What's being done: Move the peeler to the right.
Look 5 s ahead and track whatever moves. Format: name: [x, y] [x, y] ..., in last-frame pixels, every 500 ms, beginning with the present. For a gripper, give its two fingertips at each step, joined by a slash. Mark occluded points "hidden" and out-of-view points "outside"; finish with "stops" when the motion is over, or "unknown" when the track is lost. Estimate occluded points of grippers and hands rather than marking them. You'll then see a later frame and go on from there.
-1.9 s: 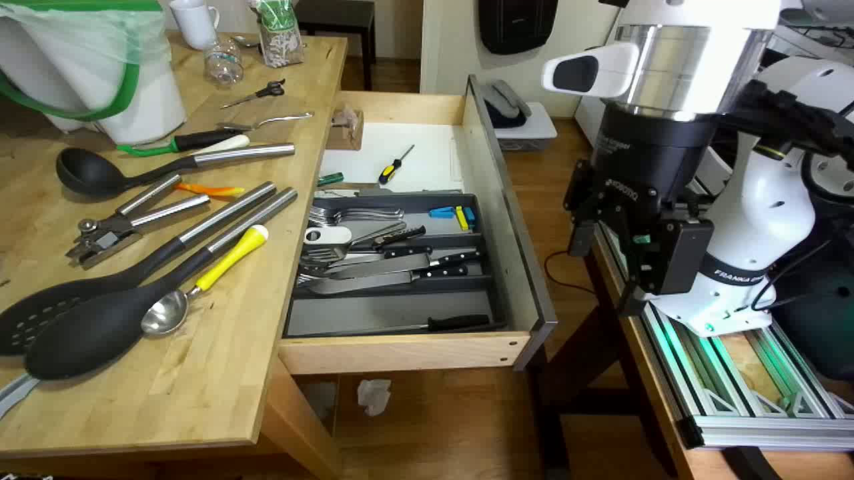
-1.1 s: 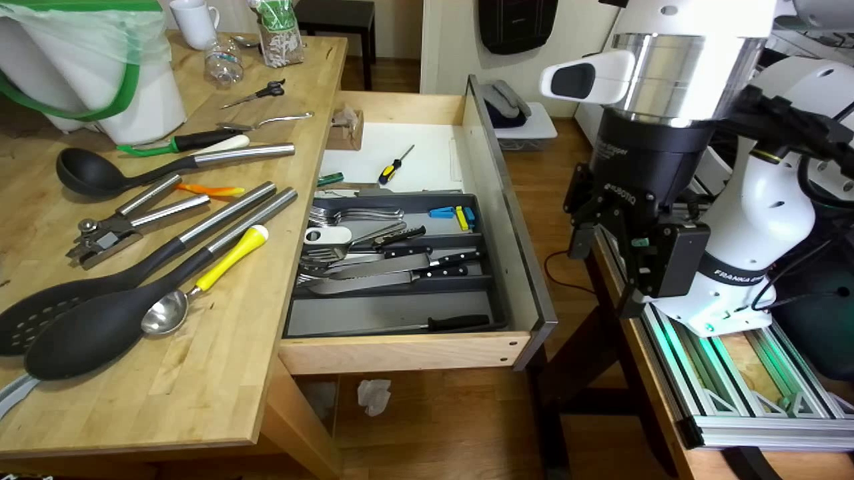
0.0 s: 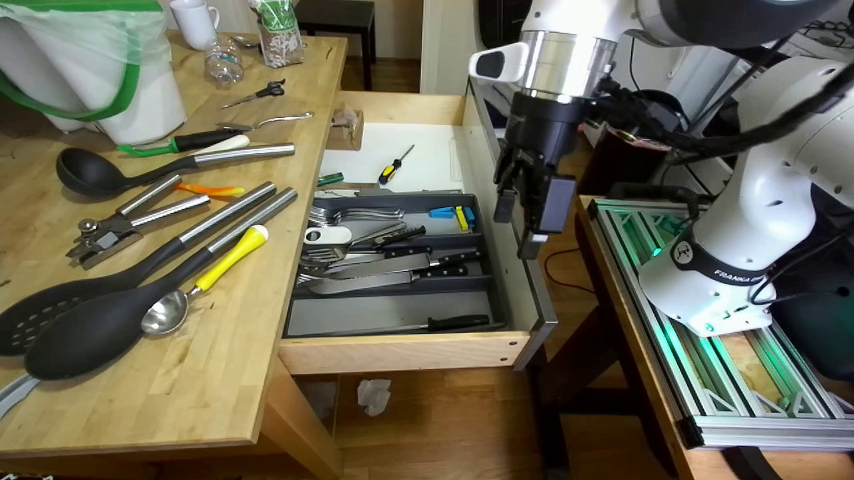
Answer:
gripper: [501, 223]/[526, 258] [451, 198]/[478, 222] [441, 202]/[466, 226] [424, 189]/[443, 215] [408, 198]/[420, 227] [395, 205]/[407, 234] [390, 218]/[400, 241] [388, 226]/[396, 243] [386, 235]/[393, 247] stops

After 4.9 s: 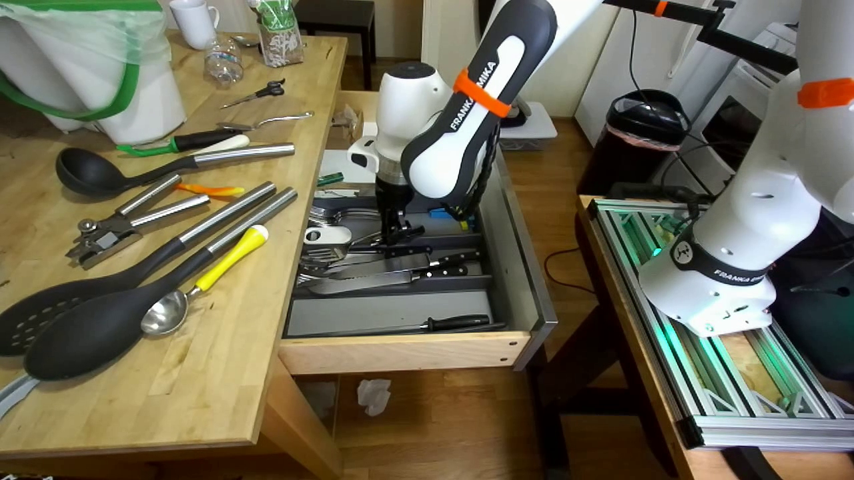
black peeler: [399, 236] [399, 236] [399, 234] [404, 215] [414, 180] [417, 157] [404, 156] [381, 167] [369, 179] [362, 180] [360, 180]
gripper: [386, 233]/[391, 244] [387, 233]/[392, 243] [388, 233]/[390, 239] [392, 231]/[394, 235] [401, 186]/[401, 190] [409, 148]/[408, 152] [402, 149]/[402, 153] [370, 163]/[369, 167] [361, 177]/[361, 181] [352, 179]/[352, 183] [367, 157]/[366, 173]

